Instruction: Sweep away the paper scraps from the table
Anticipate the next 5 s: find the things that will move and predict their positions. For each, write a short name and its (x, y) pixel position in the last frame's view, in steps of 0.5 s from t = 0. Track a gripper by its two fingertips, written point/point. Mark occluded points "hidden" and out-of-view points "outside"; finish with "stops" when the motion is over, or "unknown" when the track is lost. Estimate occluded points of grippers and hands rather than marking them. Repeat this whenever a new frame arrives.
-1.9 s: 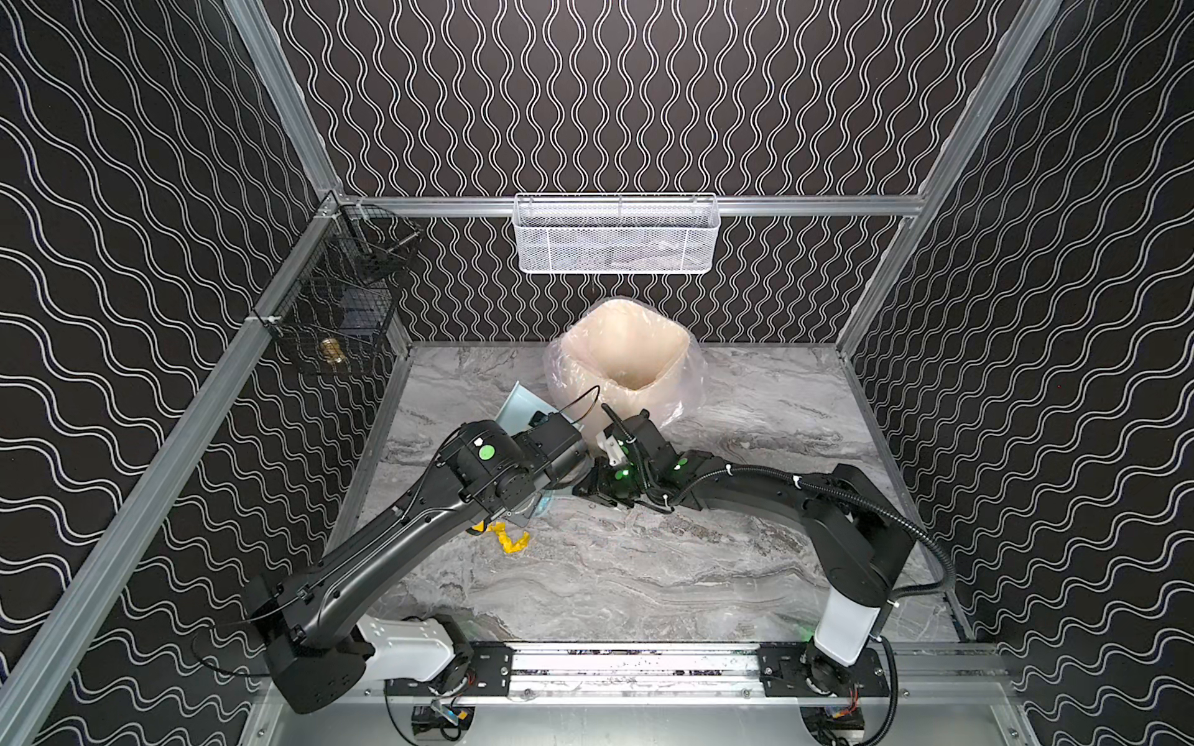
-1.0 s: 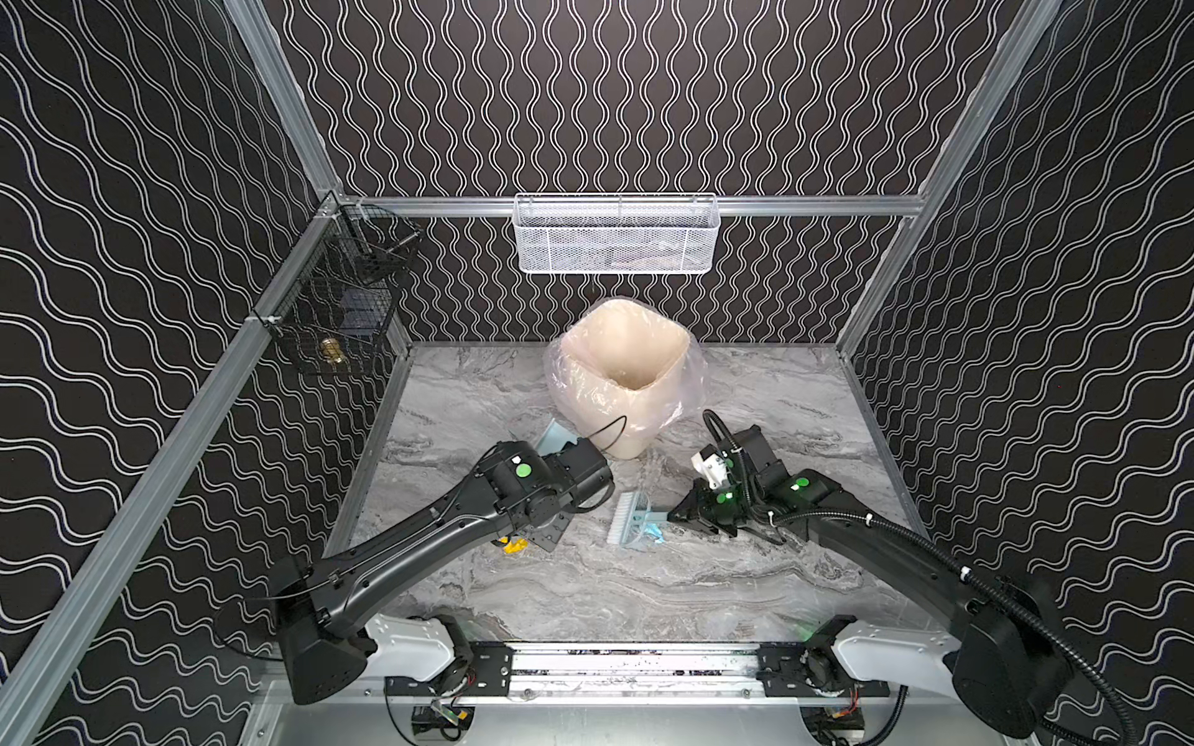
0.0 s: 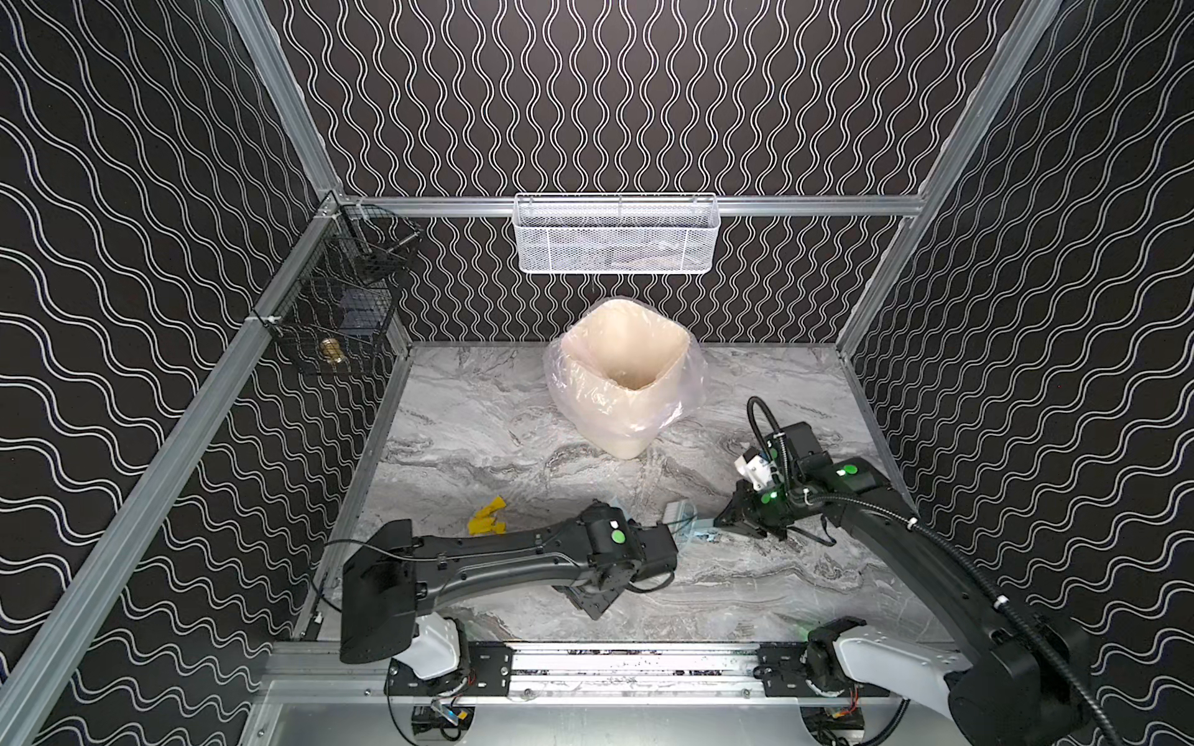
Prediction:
light blue dustpan: (631, 548) (644, 557) (657, 565) (654, 565) (650, 563) (647, 563) (643, 565) (637, 562) (619, 538) (589, 491) (547, 418)
light blue hand brush: (694, 522) (718, 506) (743, 490) (719, 498) (700, 517) (705, 512) (679, 518) (686, 514) (705, 501) (716, 490) (720, 487)
robot's left gripper: (573, 583)/(578, 588) (602, 596)/(606, 601) (610, 601)/(614, 607) (605, 601)/(609, 606) (604, 599)/(608, 604) (602, 599)/(606, 605) (598, 606)/(603, 611) (599, 604)/(603, 609) (591, 588)/(596, 593) (550, 551)/(557, 555) (513, 470)/(519, 472)
robot's right gripper: (716, 523)/(717, 523) (748, 488)/(750, 489) (752, 488)/(754, 488) (729, 493)/(731, 492) (697, 528)/(699, 527) (730, 502)/(732, 501) (700, 510)/(702, 510) (698, 516)/(700, 516) (727, 492)/(729, 492) (735, 485)/(737, 485) (740, 483)/(742, 483)

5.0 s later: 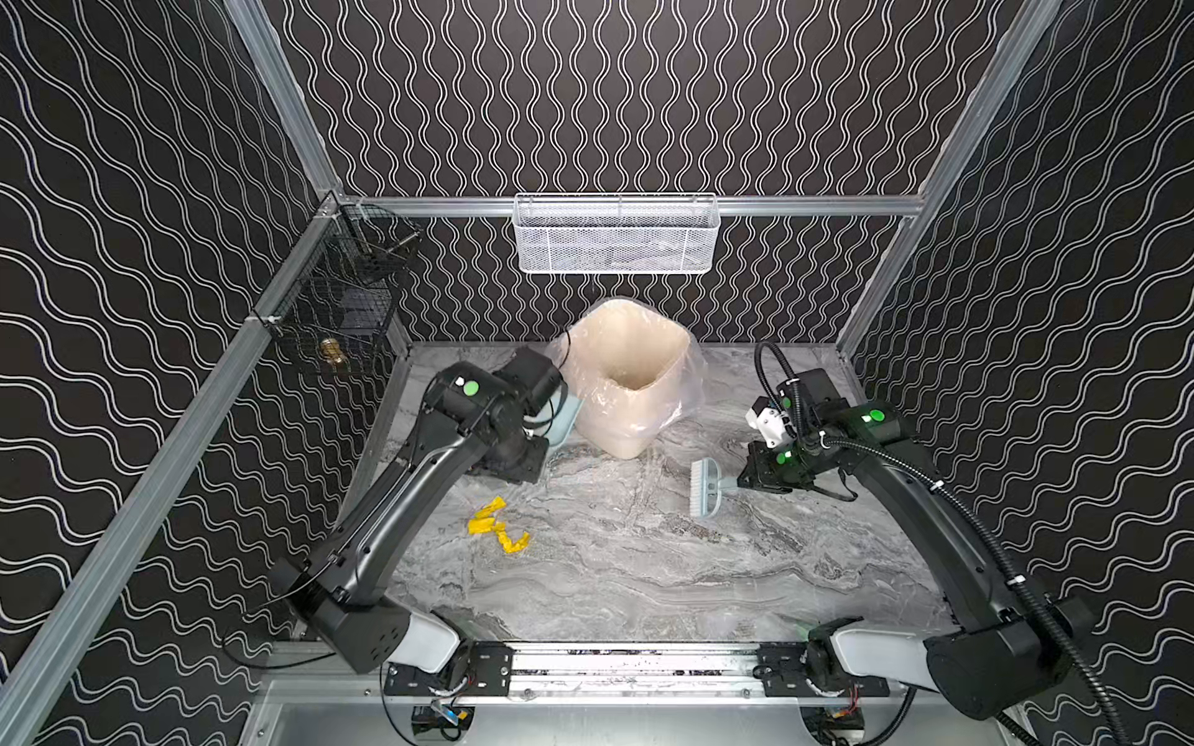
light blue dustpan: (547, 418) (549, 352) (567, 325) (603, 311) (627, 313) (626, 308) (615, 313) (569, 359) (544, 412) (532, 422) (535, 429)
light blue hand brush: (720, 487) (726, 494) (724, 502) (717, 505) (714, 505) (707, 505) (690, 509) (625, 524) (551, 534) (537, 543) (581, 545)
bent yellow paper scrap: (511, 539) (511, 539) (511, 539) (511, 539) (511, 539) (511, 539) (511, 539) (511, 539) (512, 539) (526, 535) (575, 530)
robot's left gripper: (513, 470)/(519, 472) (518, 399)/(524, 401) (519, 363)/(524, 366) (549, 337)/(552, 343) (579, 311)/(578, 317) (579, 308)/(578, 314) (566, 326)/(568, 332) (522, 411)/(527, 416) (510, 479)/(516, 481) (501, 490)/(508, 492) (503, 492)/(509, 495)
robot's right gripper: (740, 483)/(742, 483) (745, 491)/(747, 492) (744, 495)/(746, 495) (739, 497)/(741, 497) (737, 498)/(739, 498) (738, 496)/(740, 497) (717, 503)/(718, 504) (659, 523)/(660, 523) (582, 526)/(583, 525) (554, 539)/(556, 539) (618, 547)/(620, 547)

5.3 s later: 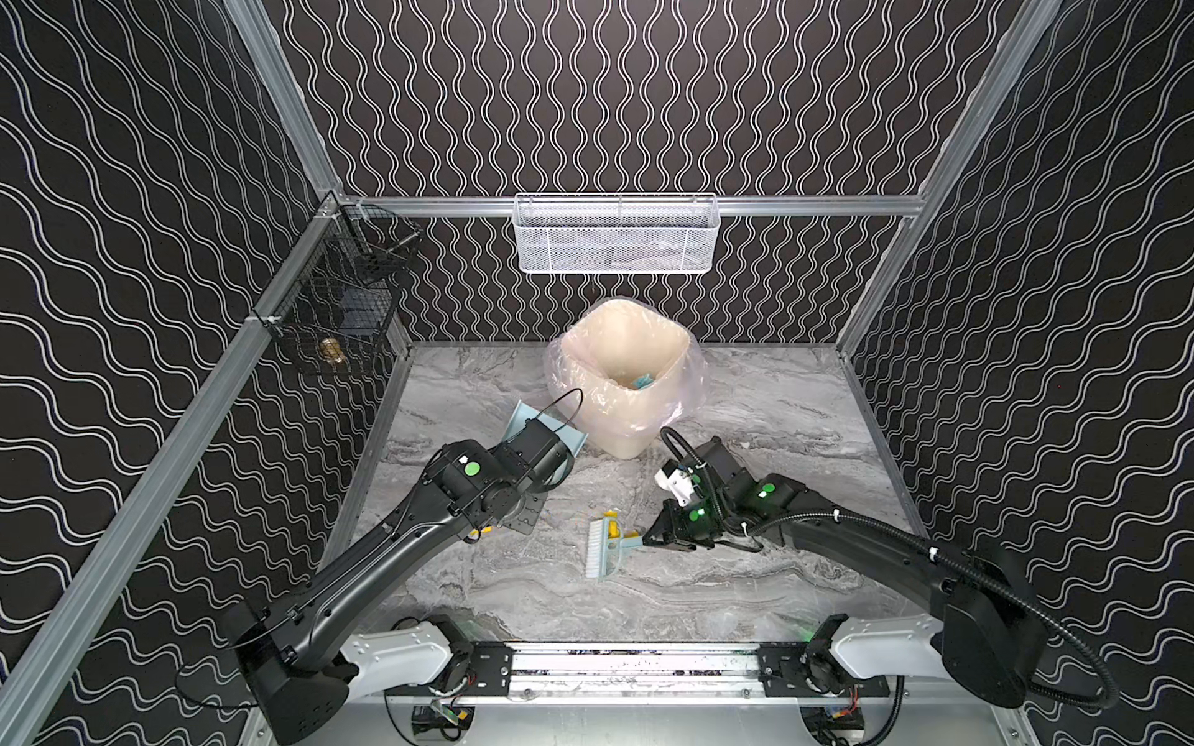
light blue dustpan: (541, 438) (565, 468) (603, 507) (629, 533) (643, 549) (647, 554) (647, 554) (647, 554) (647, 554) (645, 554) (611, 499)
light blue hand brush: (619, 545) (634, 530) (676, 512) (718, 489) (727, 484) (717, 497) (708, 510) (700, 524) (687, 504) (679, 507) (691, 499)
bent yellow paper scrap: (619, 530) (634, 530) (668, 532) (680, 532) (680, 533) (674, 539) (661, 549) (649, 559) (647, 559) (649, 565) (614, 512)
robot's left gripper: (508, 501)/(515, 503) (526, 524)/(532, 527) (560, 549)/(566, 553) (585, 572)/(591, 576) (601, 583)/(605, 588) (603, 590)/(607, 595) (601, 588)/(605, 593) (600, 587)/(605, 592) (600, 586)/(604, 591) (599, 585)/(603, 590) (584, 567)/(589, 572)
robot's right gripper: (645, 541)/(647, 541) (663, 524)/(665, 524) (707, 513)/(708, 513) (740, 482)/(742, 482) (745, 476)/(747, 476) (727, 489)/(729, 489) (705, 511)/(707, 510) (713, 509)/(716, 508) (698, 499)/(700, 499) (691, 501)/(693, 501) (729, 483)/(731, 483)

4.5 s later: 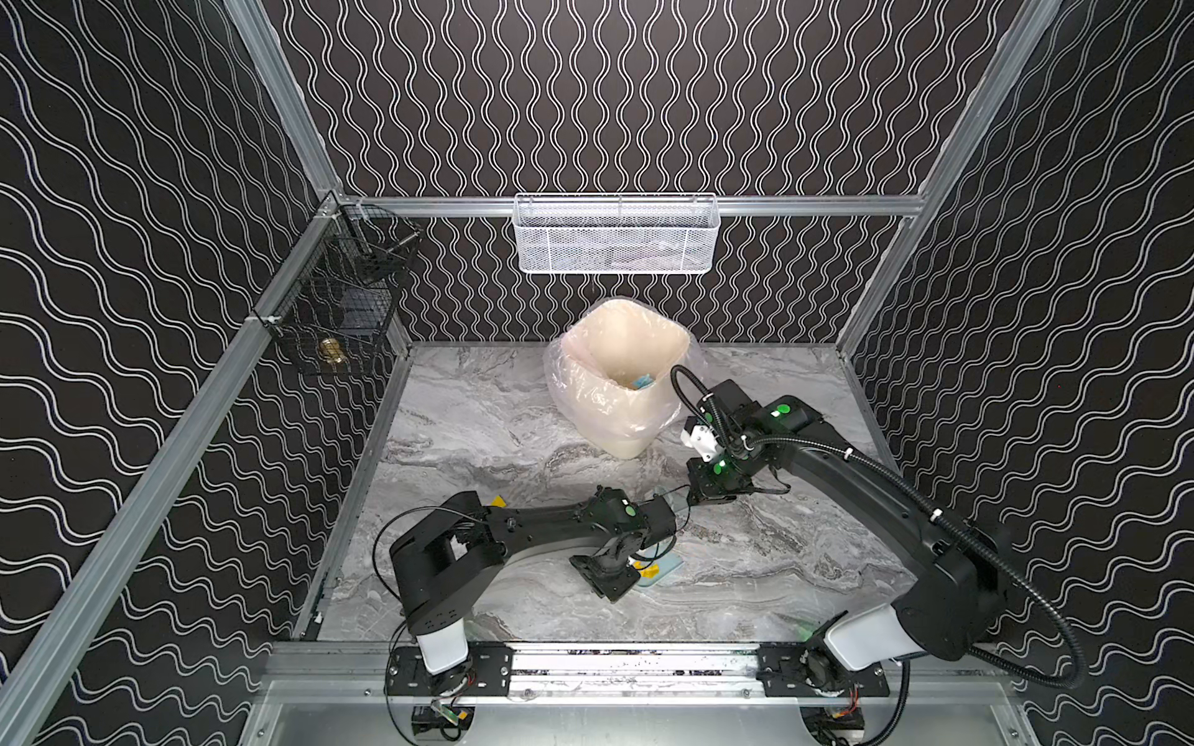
light blue dustpan: (645, 554) (611, 499) (577, 444) (543, 390) (562, 359) (580, 328) (600, 310) (614, 308) (605, 309) (569, 360) (526, 391)
light blue hand brush: (679, 507) (691, 499) (703, 490) (714, 481) (715, 490) (716, 498) (715, 511) (712, 511) (684, 511) (611, 521) (525, 523)
bent yellow paper scrap: (649, 565) (614, 512) (578, 458) (543, 405) (564, 375) (586, 345) hidden hidden hidden hidden hidden
robot's left gripper: (599, 585)/(603, 590) (584, 567)/(589, 572) (543, 509)/(550, 511) (513, 444)/(519, 445) (513, 395)/(519, 397) (525, 365)/(530, 369) (543, 329)/(545, 335) (565, 311)/(565, 317) (553, 327)/(556, 333) (526, 415)/(532, 419) (484, 448)/(491, 451)
robot's right gripper: (691, 501)/(693, 501) (729, 483)/(731, 483) (737, 483)/(739, 484) (739, 477)/(740, 477) (740, 484)/(742, 484) (741, 493)/(743, 494) (741, 504)/(743, 505) (741, 506)/(743, 507) (718, 504)/(719, 505) (646, 520)/(647, 520) (556, 519)/(557, 519)

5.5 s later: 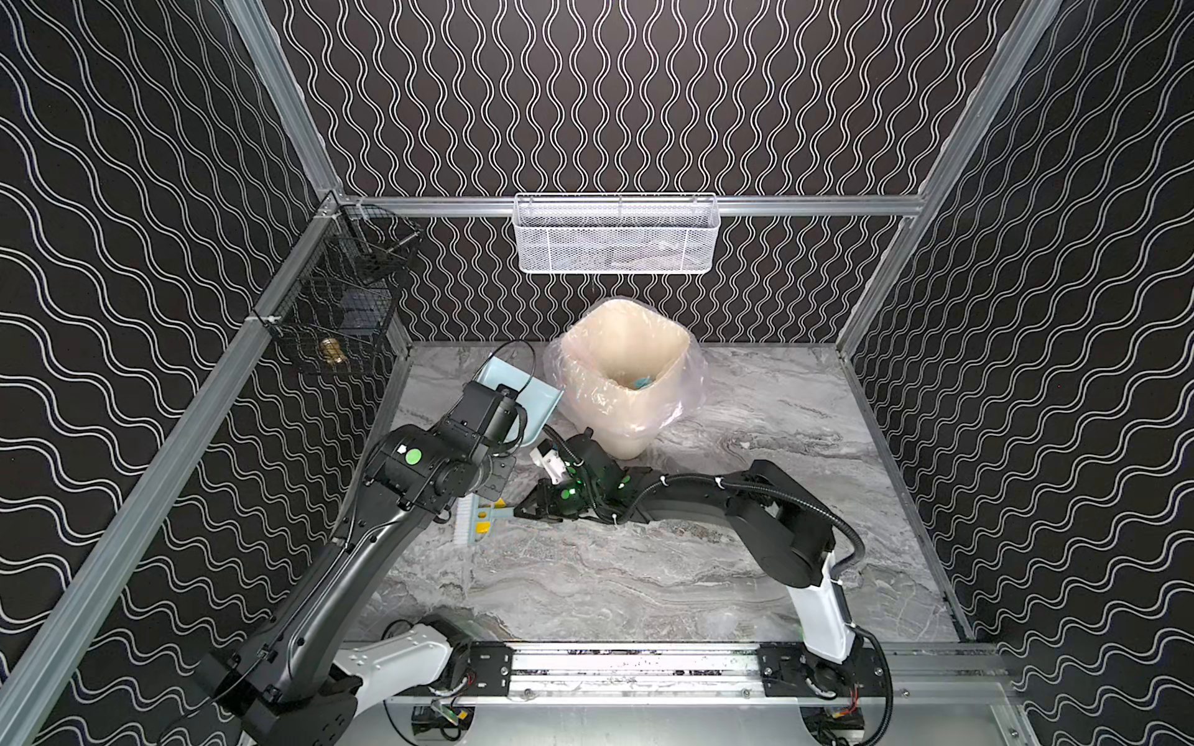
light blue dustpan: (513, 401) (517, 405) (548, 426) (575, 467) (607, 514) (633, 543) (647, 553) stops
light blue hand brush: (485, 517) (552, 526) (630, 529) (650, 530) (681, 519) (721, 481) (732, 482) (707, 502) (692, 518) (707, 508) (710, 503)
crumpled yellow paper scrap: (487, 517) (549, 515) (629, 527) (648, 530) (678, 527) (685, 524) (686, 523) hidden (662, 552) hidden hidden
robot's left gripper: (478, 459)/(485, 462) (481, 462)/(488, 465) (506, 481)/(512, 484) (531, 513)/(537, 516) (562, 559)/(567, 563) (589, 583)/(594, 587) (603, 584)/(607, 589) stops
robot's right gripper: (516, 512)/(518, 512) (584, 525)/(585, 526) (672, 535)/(673, 535) (672, 523)/(674, 523) (710, 521)/(712, 522) (741, 475)/(743, 476) (748, 477)/(750, 477) (719, 491)/(721, 491) (699, 516)/(701, 516) (722, 499)/(724, 498) (720, 492)/(722, 492)

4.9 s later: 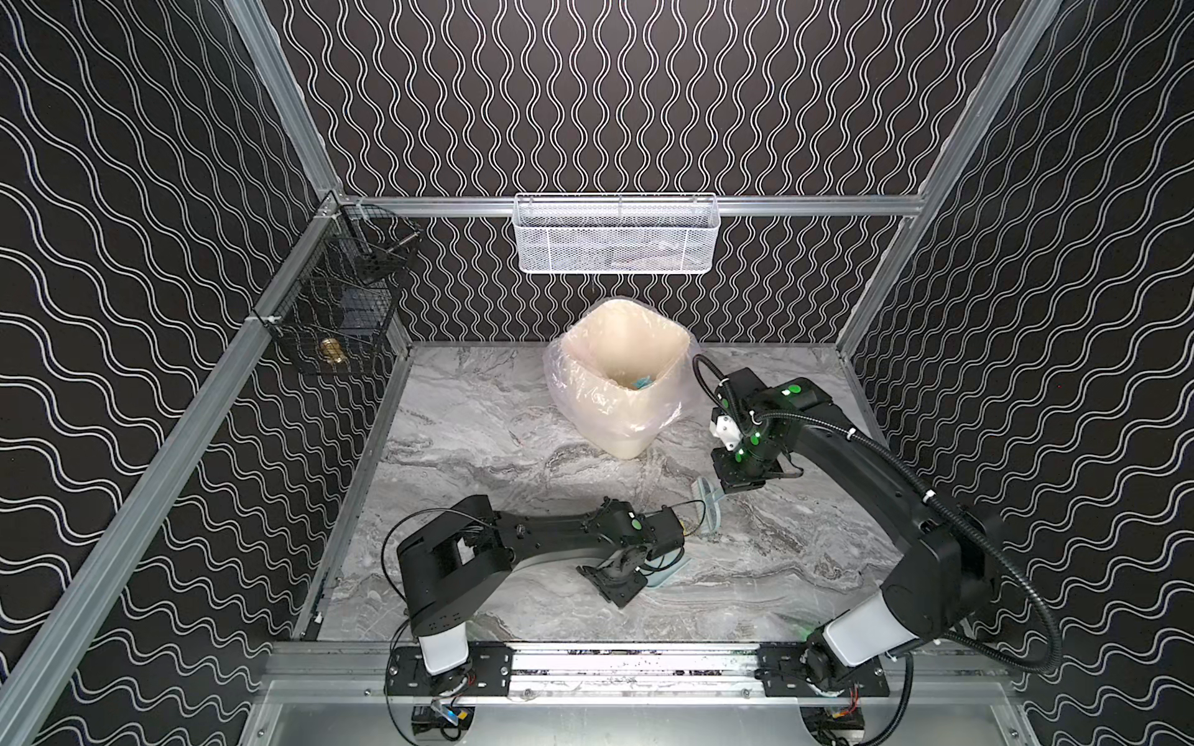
light blue dustpan: (649, 556) (649, 554) (638, 533) (606, 490) (576, 418) (547, 345) (578, 330) (606, 320) (612, 308) (568, 333) (496, 394)
light blue hand brush: (716, 500) (685, 516) (709, 496) (716, 487) (717, 486) (718, 485) (721, 499) (723, 504) (726, 501) (734, 486) (746, 464)
crumpled yellow paper scrap: hidden (653, 567) (645, 552) (610, 513) (578, 436) (547, 360) hidden (642, 358) (641, 371) (640, 382) (640, 382)
robot's left gripper: (606, 586)/(611, 591) (607, 586)/(612, 591) (603, 575)/(607, 580) (570, 544)/(576, 547) (519, 459)/(526, 461) (513, 390)/(519, 392) (525, 350)/(529, 354) (548, 329)/(549, 336) (562, 317)/(561, 323) (521, 347)/(525, 353) (471, 455)/(478, 457)
robot's right gripper: (726, 490)/(728, 490) (690, 512)/(692, 512) (725, 488)/(727, 488) (737, 481)/(739, 481) (740, 478)/(742, 478) (744, 482)/(746, 483) (746, 497)/(748, 498) (747, 500)/(749, 500) (749, 499)/(751, 500) (763, 477)/(765, 477) (769, 465)/(771, 466)

